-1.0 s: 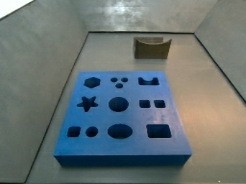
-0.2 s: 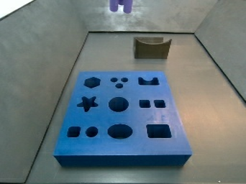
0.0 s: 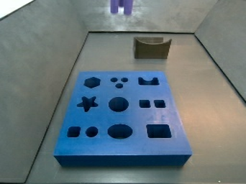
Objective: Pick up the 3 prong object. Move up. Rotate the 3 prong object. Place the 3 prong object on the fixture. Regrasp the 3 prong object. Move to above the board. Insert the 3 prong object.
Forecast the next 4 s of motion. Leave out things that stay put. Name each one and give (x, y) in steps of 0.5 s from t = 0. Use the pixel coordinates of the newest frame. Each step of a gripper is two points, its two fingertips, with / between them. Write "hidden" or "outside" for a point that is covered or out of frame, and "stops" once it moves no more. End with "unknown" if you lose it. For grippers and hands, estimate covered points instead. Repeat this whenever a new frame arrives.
purple three-prong object: (121, 5) (129, 12) (127, 22) (126, 32) (121, 46) (120, 50) (121, 48) (123, 48) (123, 55)
gripper: outside outside (141, 11)/(122, 11) (138, 23)/(122, 24) (131, 39)/(118, 43) (128, 42)/(117, 47) (130, 40)/(120, 44) (130, 39)/(121, 44) (132, 46)/(124, 51)

